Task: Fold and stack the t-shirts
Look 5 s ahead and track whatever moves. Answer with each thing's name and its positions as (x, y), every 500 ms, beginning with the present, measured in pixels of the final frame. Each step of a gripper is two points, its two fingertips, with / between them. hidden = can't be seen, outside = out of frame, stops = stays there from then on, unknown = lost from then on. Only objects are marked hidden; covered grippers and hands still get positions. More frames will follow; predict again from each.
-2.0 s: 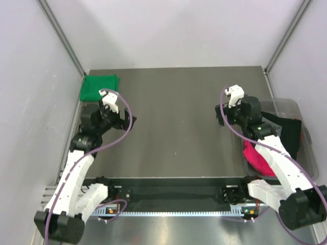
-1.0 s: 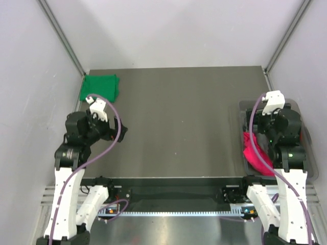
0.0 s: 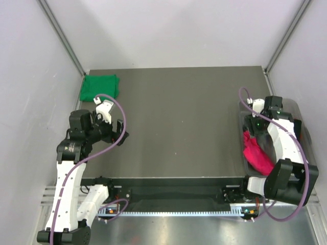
pink-red t-shirt: (260, 153) (260, 153) (265, 118) (238, 105) (220, 96) (202, 87) (170, 102) (184, 114) (184, 114) (186, 116) (183, 123)
robot's left gripper: (114, 127)/(128, 133) (114, 127)/(128, 133) (111, 126)/(127, 130) (109, 123)/(124, 128) (113, 122)/(126, 128) (131, 116)/(141, 126) (136, 122)/(145, 131) (147, 138)/(154, 148) (152, 137)/(154, 139) (147, 131)/(147, 131) (118, 112)/(118, 112)
robot's right gripper: (251, 136)/(261, 134) (252, 140)/(252, 140) (281, 79)/(281, 79) (239, 38)/(239, 38) (218, 22)/(218, 22) (207, 6)/(207, 6) (188, 38)/(188, 38) (211, 68)/(211, 68) (217, 69)/(217, 69) (228, 74)/(228, 74) (237, 93)/(237, 93)

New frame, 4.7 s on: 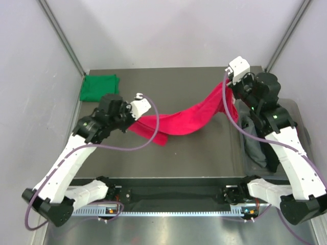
pink-red t-shirt: (185, 117) (181, 129) (174, 119) (171, 108) (171, 108) (171, 108) (171, 108) (171, 108) (171, 108) (171, 109) (172, 117)
robot's left gripper: (133, 119)/(133, 119) (116, 111)/(116, 111) (130, 78)/(132, 80) (114, 97)/(126, 104) (115, 116)/(126, 122) (116, 118)/(127, 125) (122, 129)/(131, 136) (127, 125)/(129, 127) (128, 124)/(128, 124) (128, 123)/(128, 123) (122, 116)/(122, 116)
robot's right gripper: (232, 79)/(232, 79) (231, 95)/(231, 95) (214, 81)/(214, 81) (217, 99)/(223, 94) (215, 120)/(218, 115) (213, 118)/(214, 116) (214, 121)/(214, 121) (215, 113)/(215, 113) (214, 123)/(216, 119) (214, 122)/(215, 120) (224, 108)/(224, 108)

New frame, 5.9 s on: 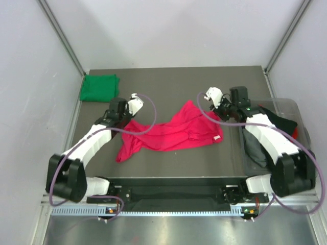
pink-red t-shirt: (173, 133) (173, 133) (173, 133) (173, 133) (173, 133) (173, 133) (173, 132) (172, 132) (172, 132) (169, 129) (163, 118)
robot's left gripper: (119, 114)/(124, 119) (114, 108)/(124, 113) (117, 116)/(126, 121) (117, 117)/(126, 121) (117, 117)/(126, 121) (114, 117)/(124, 121) (112, 124)/(121, 128) (115, 125)/(122, 128) (120, 125)/(122, 126) (119, 121)/(119, 121) (91, 97)/(91, 97)
robot's right gripper: (216, 114)/(218, 111) (214, 126)/(217, 123) (214, 138)/(216, 135) (215, 137)/(217, 134) (216, 135)/(218, 133) (219, 128)/(219, 128) (221, 113)/(221, 113) (221, 113)/(221, 113) (220, 115)/(220, 115) (223, 109)/(223, 109) (238, 81)/(238, 81)

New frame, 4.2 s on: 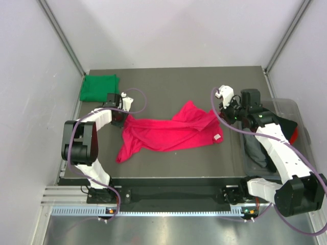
pink-red t-shirt: (172, 132) (166, 127) (160, 110) (159, 132) (162, 147) (166, 140) (169, 125) (170, 117) (170, 120) (170, 121) (171, 124)
robot's left gripper: (122, 126)/(122, 126) (107, 105)/(107, 105) (70, 93)/(70, 93) (28, 104)/(28, 104) (91, 101)/(91, 101) (114, 101)/(114, 101) (117, 84)/(117, 84) (120, 76)/(120, 76) (119, 82)/(119, 82) (116, 86)/(116, 86) (117, 91)/(117, 91)
robot's right gripper: (220, 115)/(220, 115) (228, 91)/(228, 91) (255, 74)/(255, 74) (292, 91)/(292, 91) (235, 77)/(235, 77) (215, 79)/(215, 79) (213, 66)/(213, 66) (214, 60)/(214, 60) (219, 73)/(219, 73) (219, 83)/(219, 83) (218, 96)/(218, 96)

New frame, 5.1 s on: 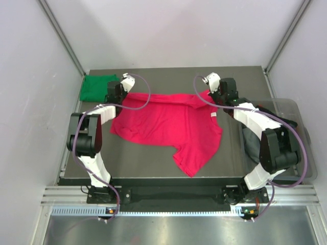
robot's left gripper: (117, 93)/(117, 93) (113, 100)/(119, 102) (122, 91)/(122, 91) (130, 105)/(130, 105) (131, 106)/(131, 106) (131, 107)/(131, 107) (131, 106)/(131, 106) (131, 106)/(131, 106) (131, 91)/(132, 92) (131, 95)/(132, 95) (131, 95)/(132, 95)
robot's right gripper: (217, 99)/(217, 99) (213, 105)/(217, 103) (199, 107)/(201, 104) (189, 115)/(191, 112) (189, 117)/(191, 114) (193, 114)/(193, 114) (191, 110)/(191, 110) (189, 112)/(190, 110) (212, 90)/(214, 88) (215, 91)/(218, 89) (213, 94)/(215, 93)

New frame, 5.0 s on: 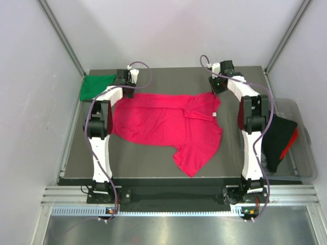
robot's left gripper: (131, 95)/(132, 95) (131, 95)/(131, 95) (129, 94)/(129, 94) (130, 91)/(130, 91) (128, 67)/(133, 68) (114, 104)/(120, 107) (108, 109)/(114, 110) (110, 110)/(116, 112) (109, 110)/(115, 112) (118, 117)/(124, 119) (118, 122)/(123, 124)
robot's right gripper: (213, 94)/(216, 93) (216, 93)/(216, 93) (221, 92)/(221, 92) (222, 92)/(223, 92) (228, 77)/(234, 75) (206, 150)/(207, 145) (200, 160)/(200, 156) (195, 172)/(193, 167) (191, 172)/(191, 171) (196, 165)/(196, 165) (196, 164)/(196, 164)

